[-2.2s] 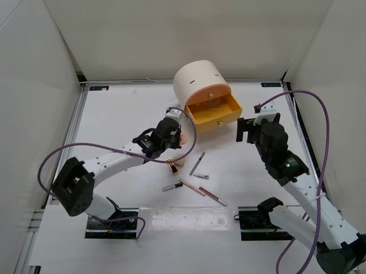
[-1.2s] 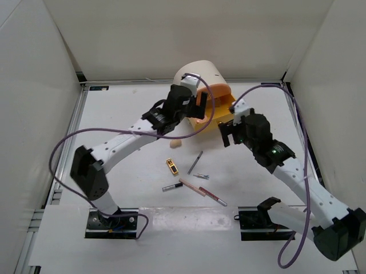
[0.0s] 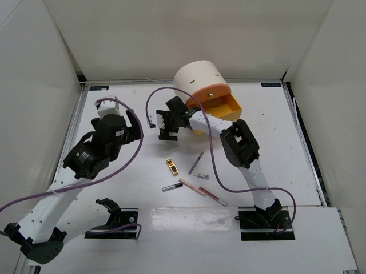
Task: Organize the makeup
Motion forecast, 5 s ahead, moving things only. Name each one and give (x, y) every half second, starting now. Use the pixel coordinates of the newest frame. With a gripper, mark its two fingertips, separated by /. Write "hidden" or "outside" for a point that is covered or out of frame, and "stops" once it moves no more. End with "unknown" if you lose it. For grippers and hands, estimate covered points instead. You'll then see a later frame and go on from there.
beige makeup sponge: hidden hidden (168, 106) hidden hidden hidden (228, 109) (228, 109) (228, 109) (228, 109) hidden
robot's left gripper: (116, 130)/(138, 124) (117, 126)/(139, 123) (120, 126)/(142, 121) (135, 128)/(155, 125) (141, 119)/(160, 115) (144, 111)/(162, 109) (157, 84)/(173, 86) (161, 83)/(176, 85) (165, 82)/(179, 85) (171, 86)/(183, 88) (172, 82)/(183, 87)
robot's right gripper: (165, 139)/(164, 122) (157, 135)/(157, 133) (155, 125)/(155, 124) (193, 104)/(195, 103) (194, 113)/(206, 100) (208, 110)/(224, 98) (224, 128)/(243, 121) (218, 142)/(236, 134) (212, 153)/(228, 144) (215, 142)/(232, 136) (213, 130)/(230, 124)

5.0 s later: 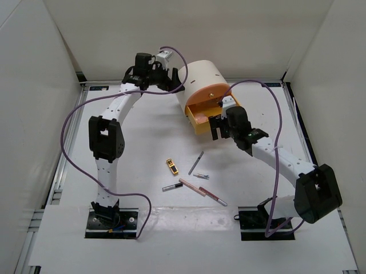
yellow drawer: (213, 114) (213, 114) (213, 113) (213, 108) stops
gray-green drawer: hidden hidden hidden hidden (209, 115) (209, 115) (209, 116) (210, 117) (215, 122) stops
robot's left gripper: (172, 83)/(183, 88) (167, 65)/(173, 74) (179, 78)/(179, 86) (184, 79)/(184, 88) (181, 80)/(182, 87) (144, 71)/(149, 72) (141, 106)/(155, 104) (136, 104)/(151, 102) (142, 117)/(159, 115) (140, 127)/(157, 125) (134, 156)/(152, 151)
robot's right gripper: (213, 130)/(230, 124) (213, 129)/(230, 123) (211, 129)/(228, 122) (206, 114)/(221, 109) (205, 111)/(223, 106) (210, 127)/(221, 123) (207, 119)/(215, 117) (210, 121)/(213, 120) (219, 139)/(222, 138) (206, 150)/(221, 143) (204, 185)/(210, 180)

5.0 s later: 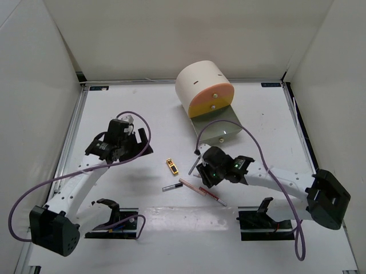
red lip gloss with silver cap: (213, 196) (213, 196) (214, 189) (222, 134) (219, 122) (207, 126) (211, 125) stops
robot's left gripper: (134, 155)/(152, 150) (138, 162)/(155, 158) (141, 164)/(157, 161) (152, 170)/(167, 171) (162, 177)/(177, 184) (164, 183)/(177, 190) (168, 182)/(178, 189) (177, 196)/(179, 198) (198, 155)/(200, 157) (210, 118)/(217, 126) (197, 119)/(210, 133)
robot's right gripper: (203, 183)/(209, 178) (210, 197)/(215, 194) (212, 195)/(213, 194) (225, 129)/(226, 129) (224, 118)/(226, 119) (221, 114)/(231, 121) (232, 119)/(243, 126) (240, 127)/(250, 133) (243, 128)/(260, 139) (249, 134)/(267, 145) (220, 146)/(238, 142)

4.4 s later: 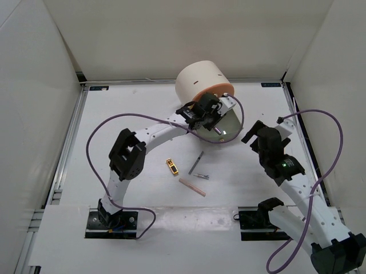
slim pale pink tube: (192, 187) (192, 187) (192, 187) (192, 187) (195, 166) (212, 127) hidden (217, 125) stops
robot's left gripper: (211, 119)/(215, 123) (202, 117)/(214, 132) (152, 147)/(171, 151) (150, 156)/(169, 158) (150, 153)/(169, 155) (160, 150)/(179, 156) (177, 147)/(193, 156) (190, 156)/(202, 163) (195, 159)/(197, 160) (188, 151)/(189, 152) (207, 119)/(209, 120)
robot's right gripper: (248, 133)/(266, 144) (229, 141)/(248, 141) (190, 190)/(195, 176) (188, 191)/(191, 182) (190, 174)/(190, 174) (210, 125)/(210, 125) (206, 131)/(215, 115) (240, 108)/(262, 106) (248, 113)/(270, 115) (248, 115)/(270, 118) (249, 118)/(271, 121)

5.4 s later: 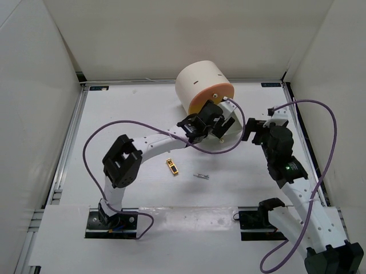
gold and black lipstick: (172, 167) (172, 167) (172, 167) (172, 167) (172, 167) (172, 167) (172, 166) hidden hidden (219, 132) (219, 132)
robot's left gripper: (209, 114)/(223, 126) (161, 132)/(181, 136) (145, 162)/(164, 159) (147, 164)/(166, 161) (159, 165)/(177, 162) (163, 165)/(179, 162) (169, 164)/(174, 163) (205, 117)/(209, 120) (210, 122)/(218, 130) (203, 95)/(216, 108) (164, 62)/(170, 70)
robot's right gripper: (244, 126)/(266, 127) (201, 169)/(211, 154) (199, 177)/(204, 165) (202, 172)/(202, 172) (212, 126)/(214, 124) (212, 124)/(228, 111) (229, 119)/(252, 114) (244, 121)/(267, 122) (251, 121)/(275, 124) (247, 123)/(269, 125) (235, 134)/(257, 132)

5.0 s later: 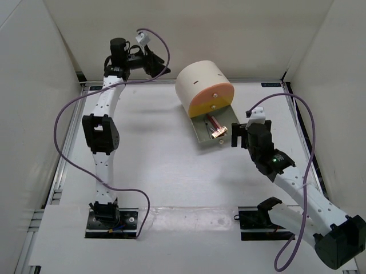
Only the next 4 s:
cream rounded makeup organizer: (204, 89) (204, 89) (205, 89) (206, 85) (206, 84) (204, 83) (203, 82) stops
yellow drawer: (212, 106) (212, 106) (212, 106) (214, 101) (214, 99) (213, 97) (212, 95) stops
gray-green drawer: (216, 125) (216, 125) (216, 125) (219, 117) (218, 113) (213, 108) (210, 104) stops
red lip gloss with silver cap: (214, 125) (214, 125) (214, 125) (216, 118) (216, 116) hidden hidden hidden hidden
silver tube with black cap: (216, 132) (216, 132) (216, 132) (216, 124) (216, 120) hidden hidden hidden hidden
slim pale pink tube: (218, 125) (218, 125) (218, 125) (219, 118) (219, 115) hidden hidden hidden hidden
thin gray makeup pencil: (208, 129) (208, 129) (208, 129) (210, 120) (209, 117) hidden hidden hidden hidden
gold and black lipstick: (219, 132) (219, 132) (219, 132) (222, 124) (221, 120) hidden hidden hidden hidden
robot's left gripper: (164, 62)/(170, 70) (171, 83)/(172, 89) (180, 75)/(181, 84) (182, 78)/(184, 87) (182, 77)/(184, 86) (181, 76)/(183, 85) (179, 76)/(183, 85) (172, 81)/(177, 86) (127, 79)/(142, 74)
robot's right gripper: (235, 134)/(257, 132) (230, 148)/(249, 146) (218, 146)/(235, 144) (222, 133)/(226, 132) (221, 125)/(225, 124) (214, 115)/(217, 114) (209, 106)/(212, 106) (202, 103)/(219, 99) (235, 96)/(254, 101)

